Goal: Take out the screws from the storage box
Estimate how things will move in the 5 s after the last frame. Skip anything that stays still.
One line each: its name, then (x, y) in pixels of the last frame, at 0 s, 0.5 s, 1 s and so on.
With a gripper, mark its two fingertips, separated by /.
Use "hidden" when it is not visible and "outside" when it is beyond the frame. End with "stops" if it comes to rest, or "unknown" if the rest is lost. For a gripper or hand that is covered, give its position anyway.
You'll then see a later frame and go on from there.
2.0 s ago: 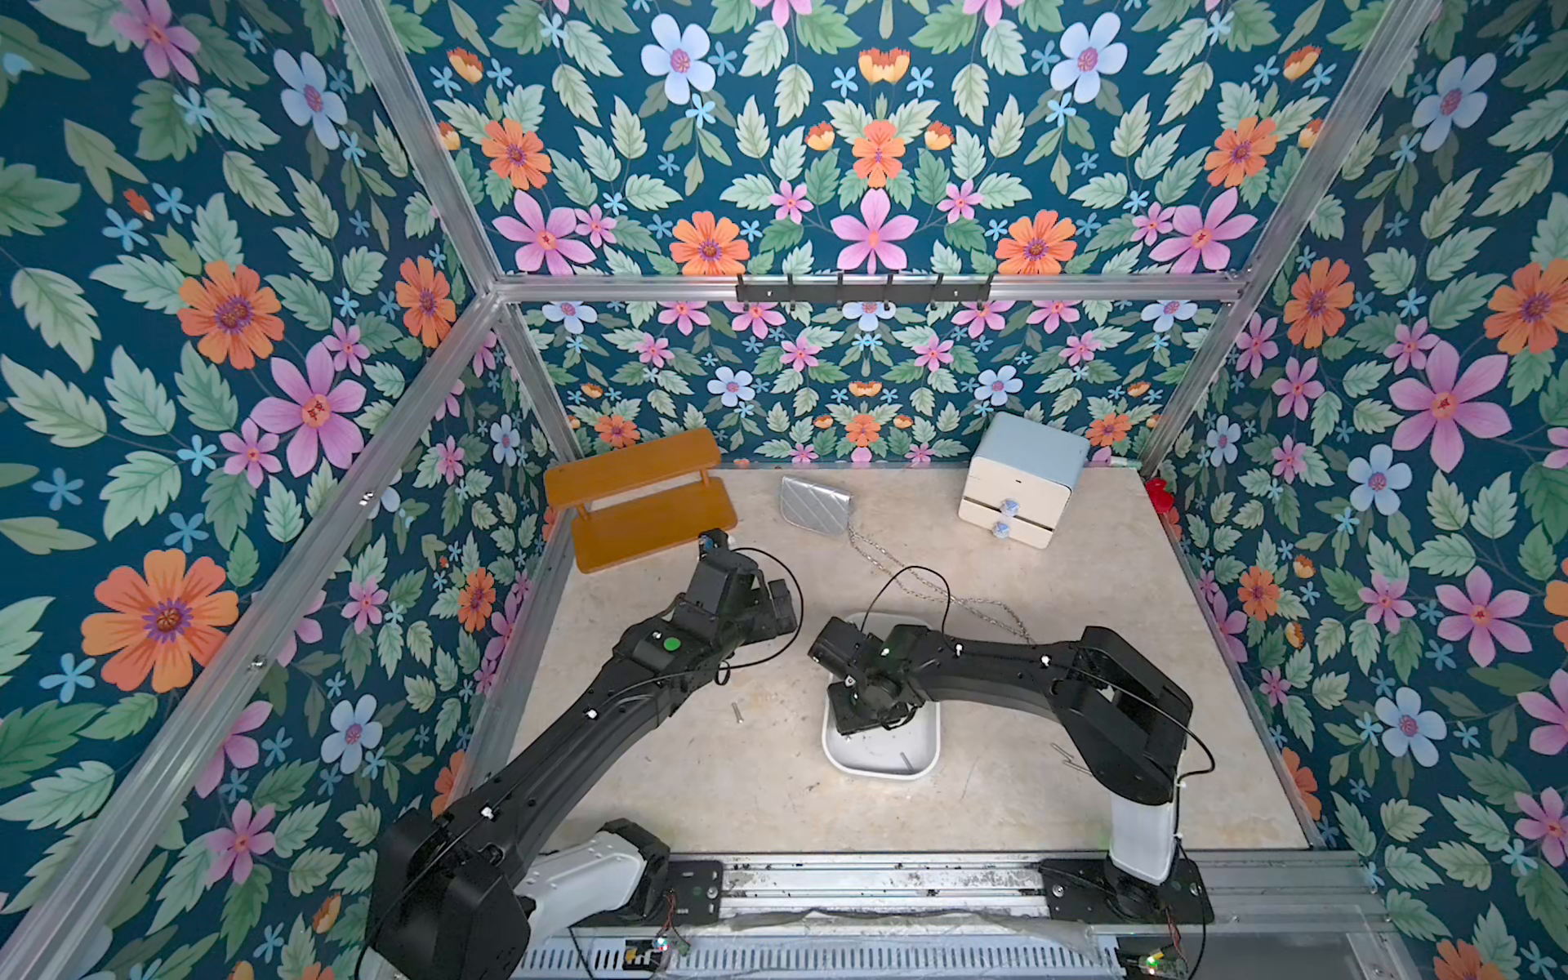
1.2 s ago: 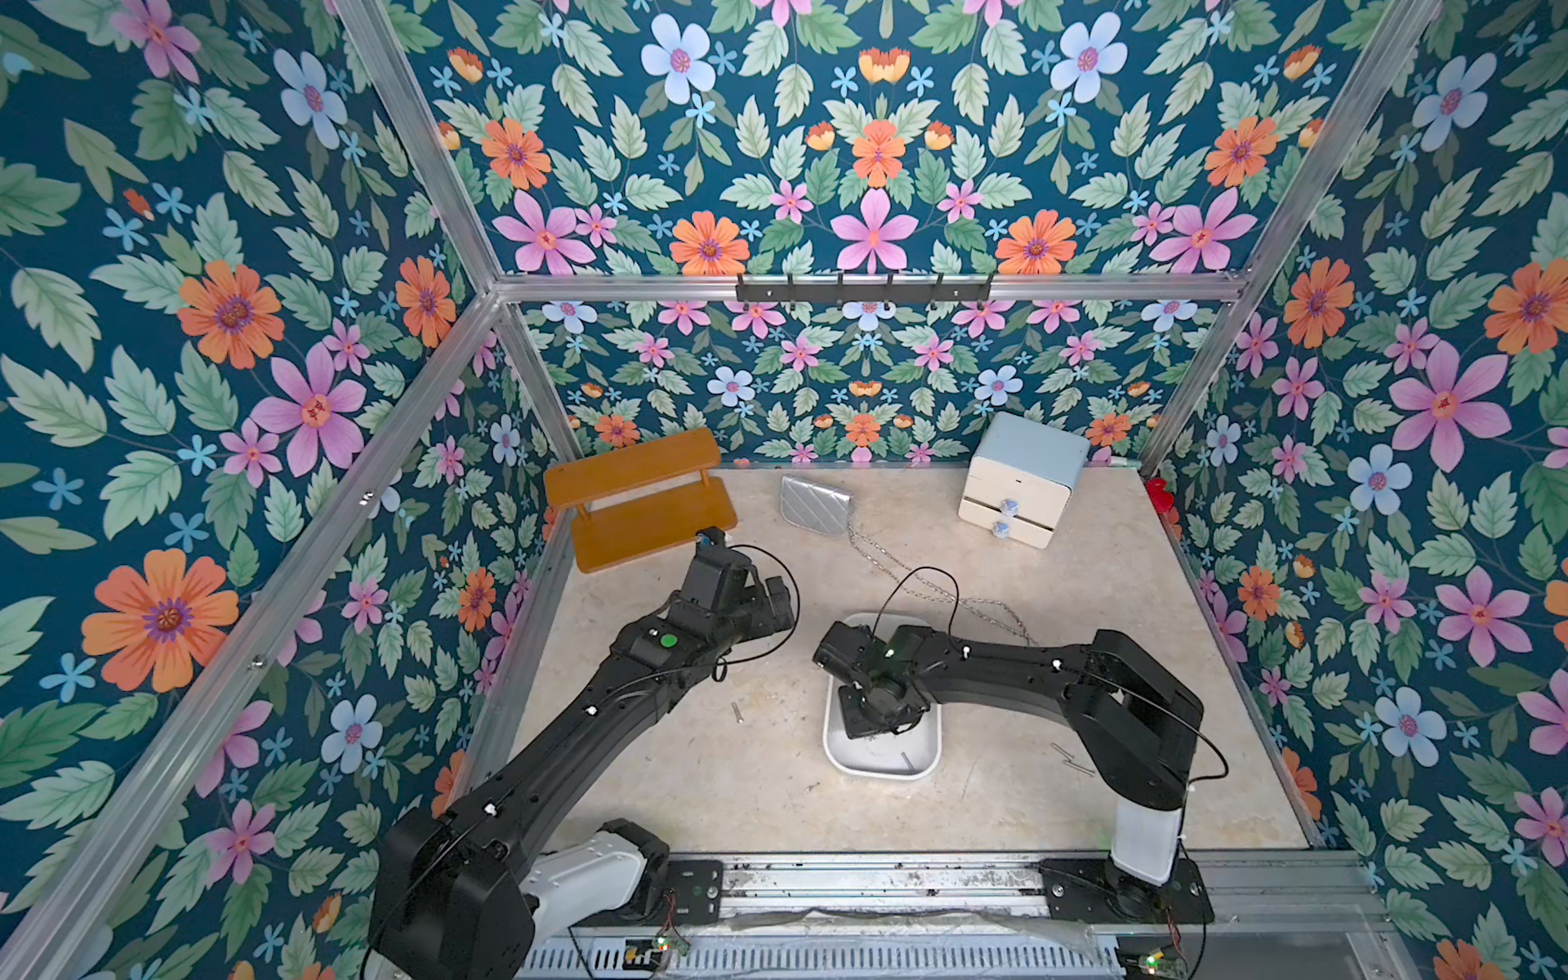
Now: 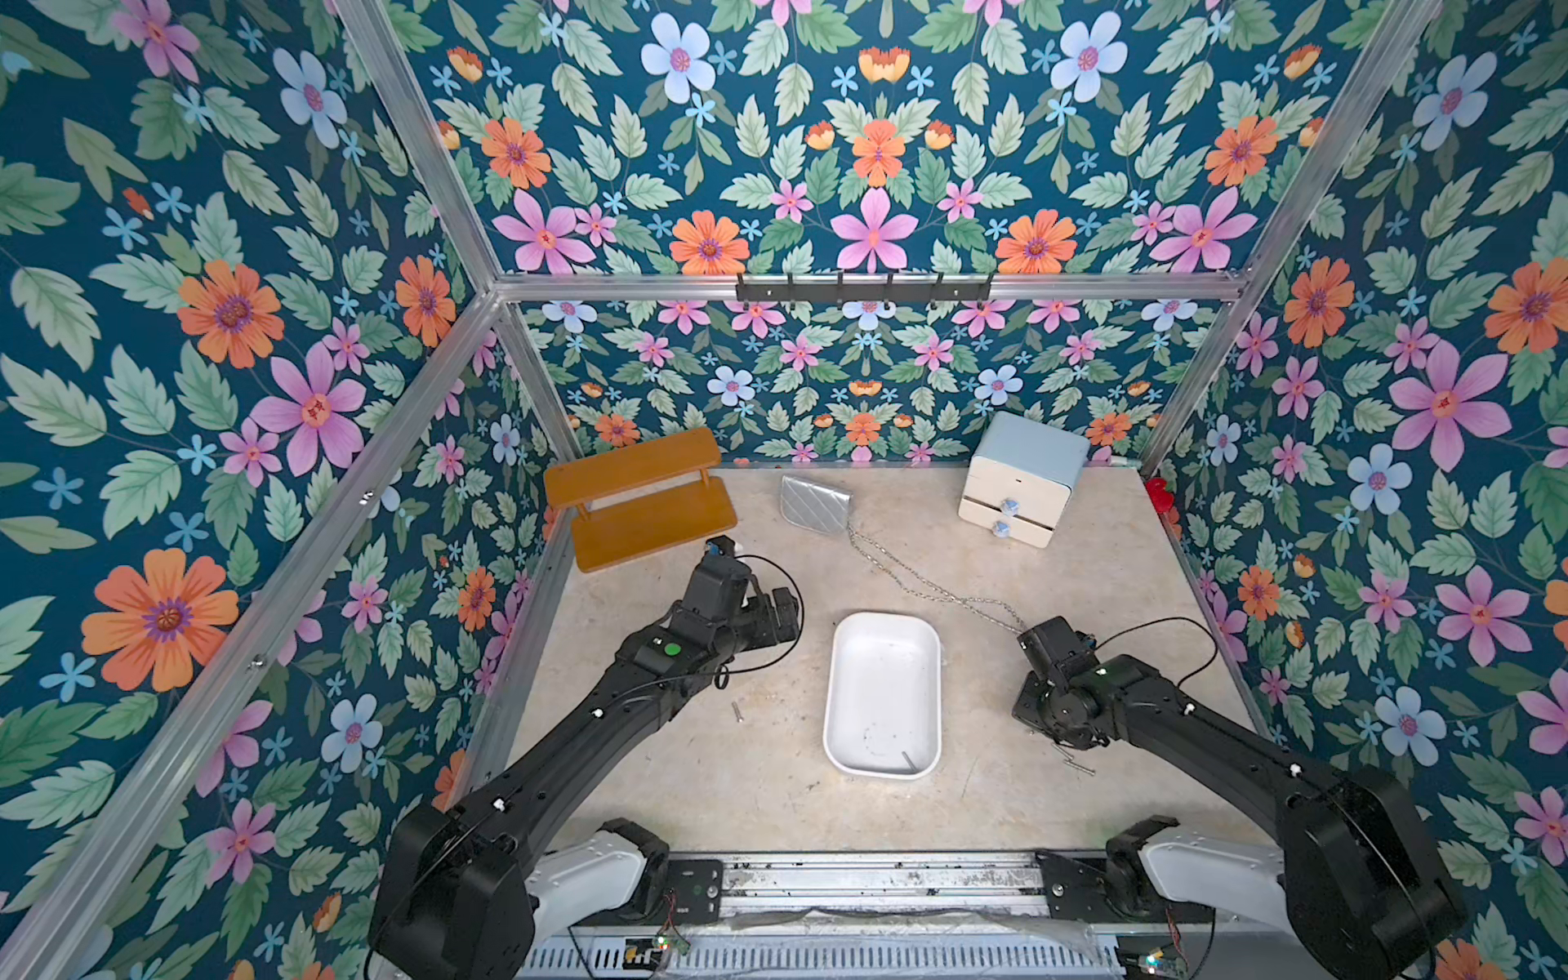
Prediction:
robot's left gripper: (738, 616)/(795, 604) (724, 608)/(783, 604) (723, 602)/(782, 600) (708, 594)/(769, 589) (737, 591)/(794, 585) (787, 556)/(844, 567) (871, 670)/(924, 692) (885, 698)/(936, 715) (859, 695)/(905, 715) (866, 721)/(899, 738) (898, 757)/(937, 773)
robot's right gripper: (1035, 719)/(1037, 720) (1047, 714)/(1059, 722) (1062, 689)/(1085, 704) (1077, 672)/(1103, 689) (1074, 661)/(1105, 679) (1007, 552)/(1035, 565) (994, 524)/(1027, 530) (1005, 561)/(1046, 564) (1034, 570)/(1081, 575) stops

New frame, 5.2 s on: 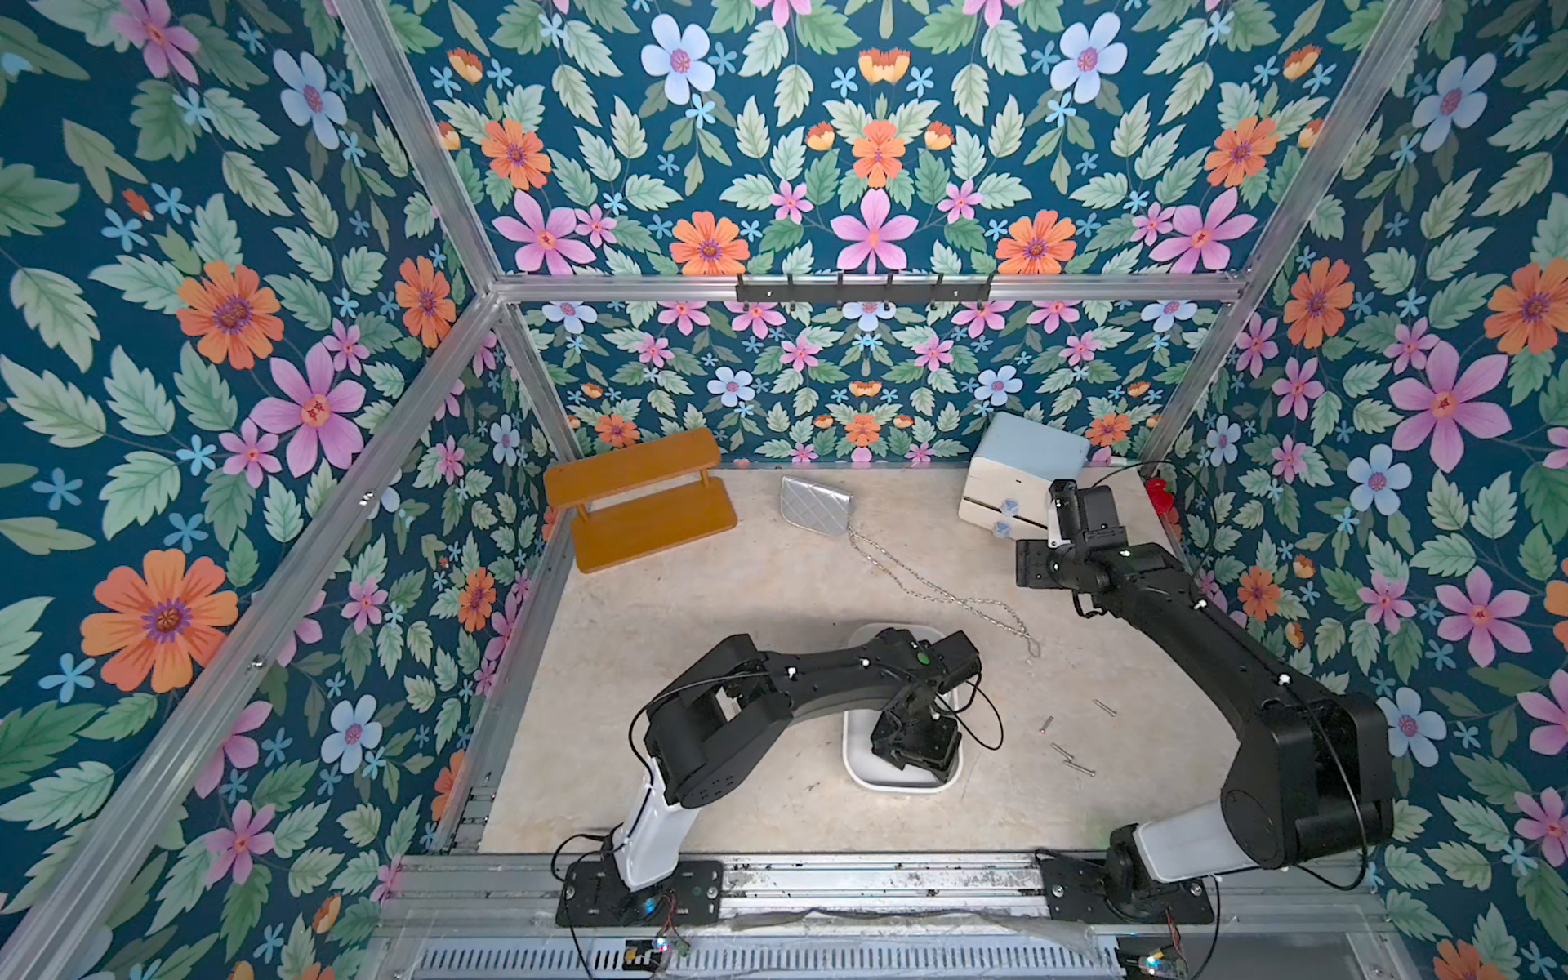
robot's left gripper: (906, 768)/(946, 781) (922, 786)/(930, 788) (910, 746)/(912, 747) (908, 734)/(911, 735) (916, 759)/(952, 775) (898, 732)/(932, 741) (894, 733)/(918, 738) (899, 738)/(907, 739) (909, 695)/(912, 696) (831, 667)/(834, 667) (776, 717)/(778, 717)
robot's right gripper: (1020, 560)/(1068, 561) (1010, 561)/(1058, 560) (1009, 556)/(1056, 554) (1007, 554)/(1054, 552) (1003, 559)/(1051, 557) (1002, 555)/(1050, 553) (1001, 553)/(1049, 551) (998, 553)/(1046, 551) (996, 551)/(1043, 548) (996, 567)/(1047, 565) (1037, 596)/(1100, 608)

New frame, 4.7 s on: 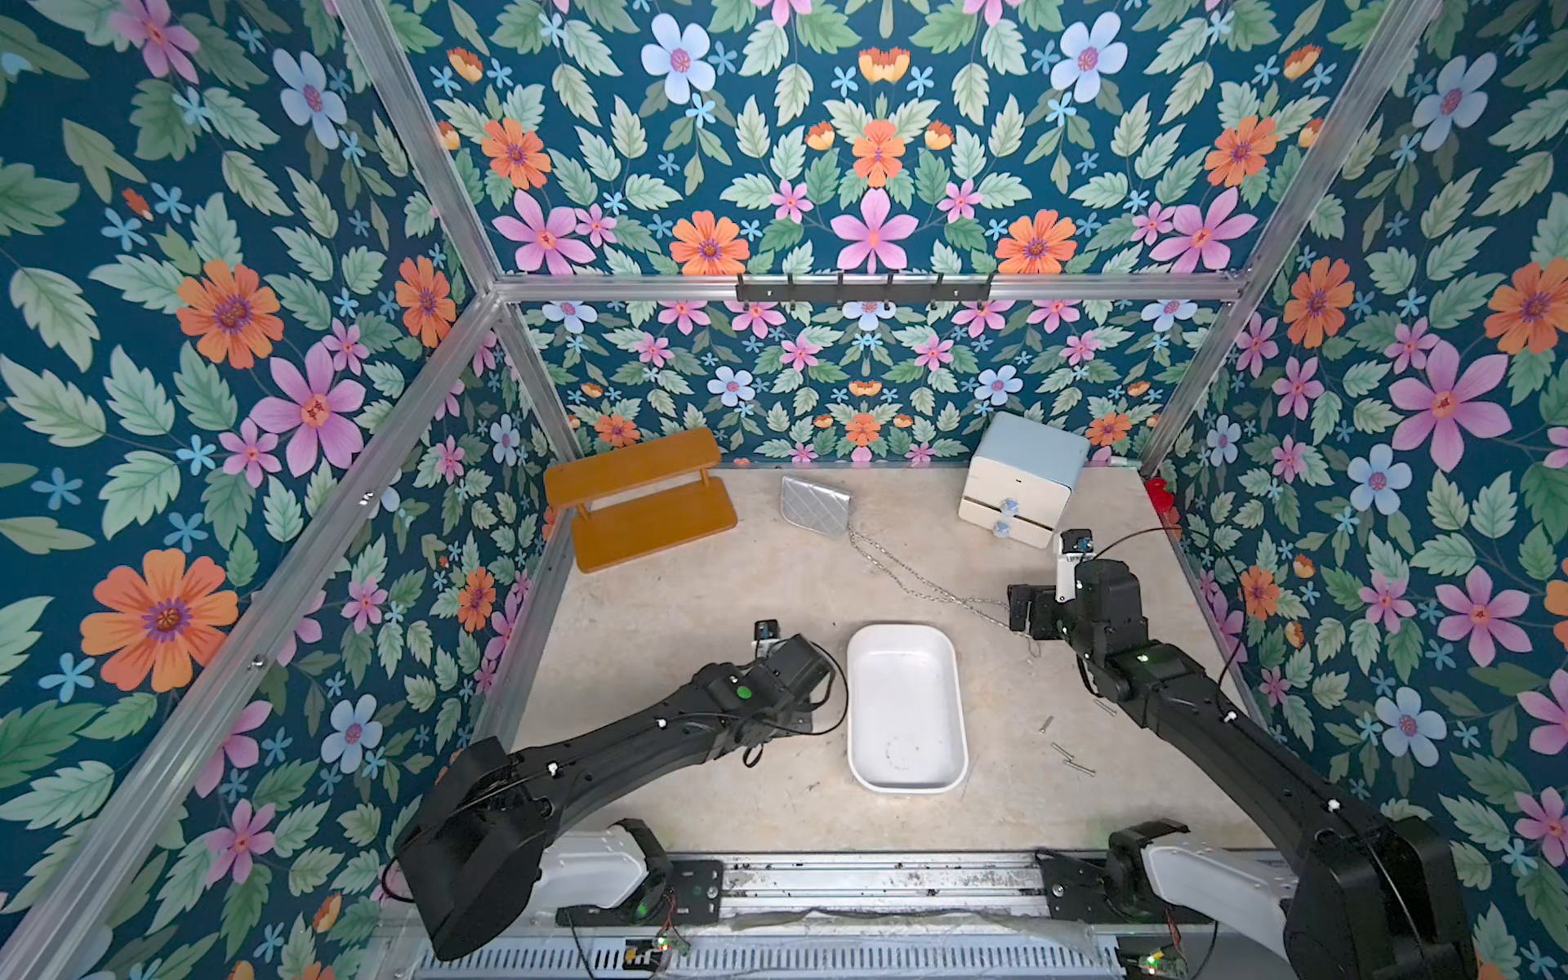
robot's left gripper: (783, 709)/(786, 709) (784, 706)/(791, 705) (694, 609)/(760, 587) (534, 724)/(586, 671) (583, 610)/(639, 584) (603, 612)/(661, 598) (609, 602)/(668, 590) stops
robot's right gripper: (1009, 589)/(1070, 588) (1057, 599)/(1121, 616) (1076, 622)/(1140, 642) (1065, 591)/(1127, 606) (1069, 597)/(1128, 613) (1060, 596)/(1118, 608) (1060, 595)/(1118, 608) (1065, 615)/(1123, 629) (1062, 592)/(1120, 605) stops

